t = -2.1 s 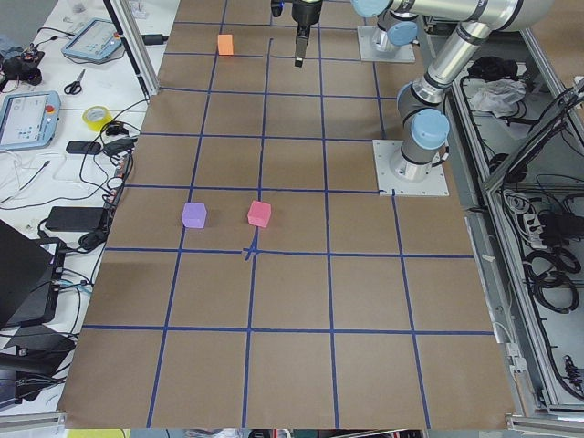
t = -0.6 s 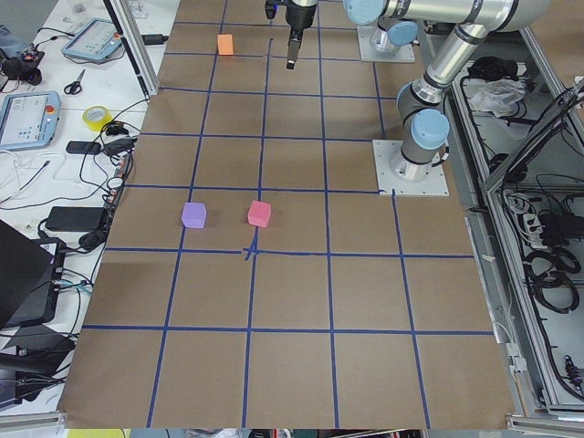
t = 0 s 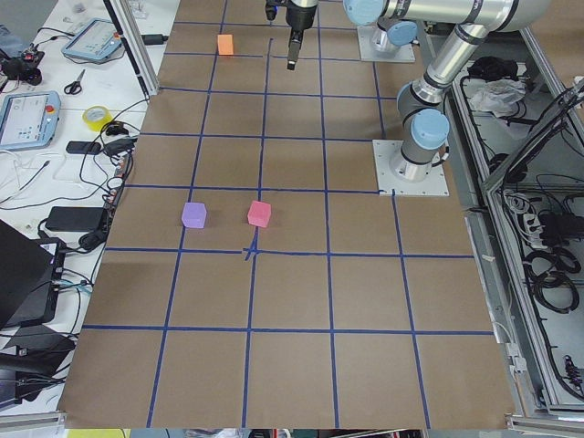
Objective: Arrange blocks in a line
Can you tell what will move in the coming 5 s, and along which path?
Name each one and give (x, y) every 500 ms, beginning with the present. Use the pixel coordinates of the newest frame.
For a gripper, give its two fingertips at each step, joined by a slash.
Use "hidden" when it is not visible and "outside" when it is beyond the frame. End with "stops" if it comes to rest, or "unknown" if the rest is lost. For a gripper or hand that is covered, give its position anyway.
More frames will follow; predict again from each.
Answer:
orange block: (225, 45) (225, 45) (225, 45) (225, 45) (225, 45) (225, 45) (225, 45) (222, 51) (217, 60) (216, 79) (218, 90)
robot's right gripper: outside outside (241, 10)/outside (231, 27)/(231, 15) (227, 42)/(227, 31) (225, 49)/(225, 38) (224, 52)/(224, 42) (218, 48)/(218, 41) (212, 59)/(213, 53) (211, 84)/(213, 77) (215, 95)/(216, 88)

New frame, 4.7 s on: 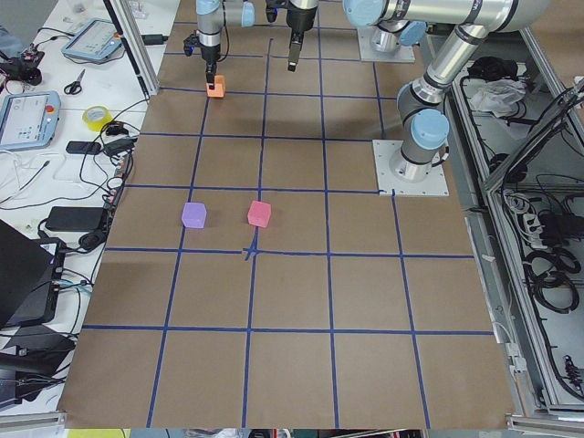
robot's left gripper: (291, 72)/(294, 54) (291, 72)/(294, 54) (291, 72)/(294, 54) (293, 77)/(296, 59) (270, 79)/(273, 62) (250, 83)/(252, 66) (241, 89)/(243, 73) (236, 97)/(239, 81) (232, 102)/(234, 87) (225, 96)/(227, 86) (224, 98)/(226, 82)
robot's right gripper: (212, 90)/(214, 83) (216, 97)/(218, 89) (219, 99)/(222, 88) (217, 67)/(222, 57) (227, 14)/(229, 4) outside outside outside outside stops

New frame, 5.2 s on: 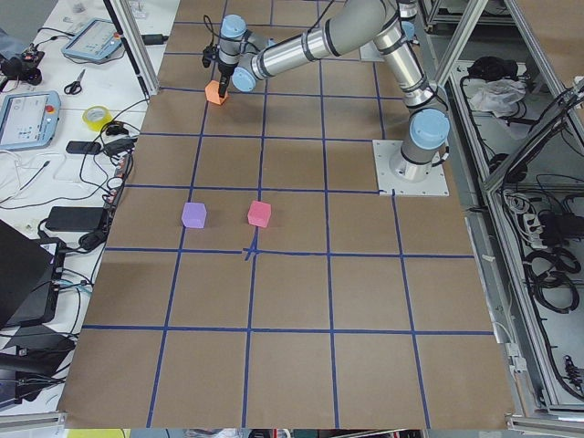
orange block: (216, 92) (216, 93) (216, 94) (217, 93) (217, 93) (218, 93) (214, 112) (211, 133) (216, 164) (220, 195) (221, 208)
robot's left gripper: (221, 98)/(226, 82) (219, 97)/(225, 82) (215, 99)/(223, 84) (213, 96)/(220, 81) (215, 97)/(222, 82) (217, 97)/(221, 87) (215, 110)/(218, 102) (210, 135)/(212, 126) (220, 177)/(223, 166) (223, 207)/(226, 196) (222, 211)/(225, 200)

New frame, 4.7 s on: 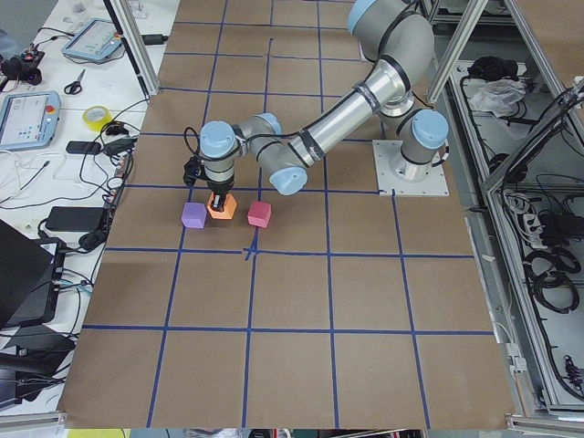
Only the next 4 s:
robot's left gripper: (221, 209)/(224, 198) (221, 212)/(224, 201) (220, 217)/(222, 206) (220, 221)/(222, 206) (222, 207)/(225, 183) (238, 158)/(241, 134) (257, 93)/(259, 75) (270, 68)/(272, 51) (275, 66)/(277, 49)

